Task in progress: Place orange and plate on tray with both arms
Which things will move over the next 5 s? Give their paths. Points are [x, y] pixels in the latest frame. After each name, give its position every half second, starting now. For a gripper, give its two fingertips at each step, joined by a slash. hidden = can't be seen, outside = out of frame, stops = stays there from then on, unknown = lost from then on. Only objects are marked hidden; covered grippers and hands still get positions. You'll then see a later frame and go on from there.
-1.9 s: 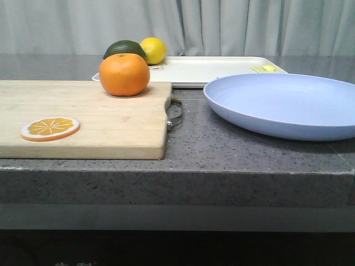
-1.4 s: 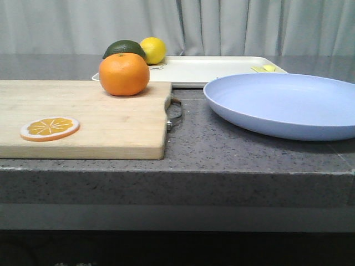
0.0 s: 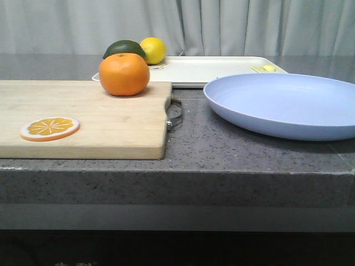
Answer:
whole orange: [124, 75] [124, 75] [124, 75] [124, 75] [125, 75] [159, 66] [245, 42] [281, 84] [284, 88] stops
robot's left gripper: outside outside [75, 13]/[112, 18] [117, 49]/[152, 57] [120, 70]/[153, 78] [136, 61]/[165, 68] [236, 34]/[274, 40] [276, 79]/[315, 90] [271, 54]/[322, 61] outside outside

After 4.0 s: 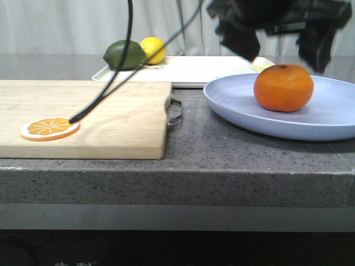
whole orange: [284, 88] [284, 88] [284, 88] [284, 88] [284, 88] [284, 88] [284, 88] [278, 78] [244, 35] [203, 22] [194, 36]
light blue plate: [295, 106] [295, 106] [295, 106] [295, 106] [295, 106] [295, 106] [295, 107] [289, 96] [252, 50] [207, 33] [197, 44]
robot's left gripper: [271, 55]/[321, 62] outside outside outside outside outside outside outside outside stops
robot's right gripper: outside outside outside outside outside outside outside outside [342, 48]/[345, 50] [266, 28]/[269, 30] [255, 56]/[257, 58]

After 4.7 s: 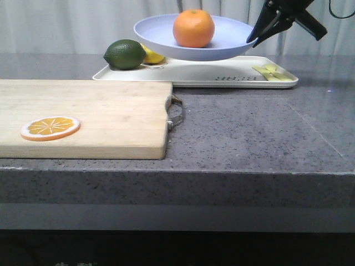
whole orange: [194, 29] [194, 40] [194, 51] [194, 58] stops
light blue plate: [196, 37] [198, 48] [199, 60] [200, 66] stops
robot's right gripper: [259, 39]/[261, 41] [257, 59]/[260, 61] [252, 37]/[267, 47] outside outside outside outside outside outside stops

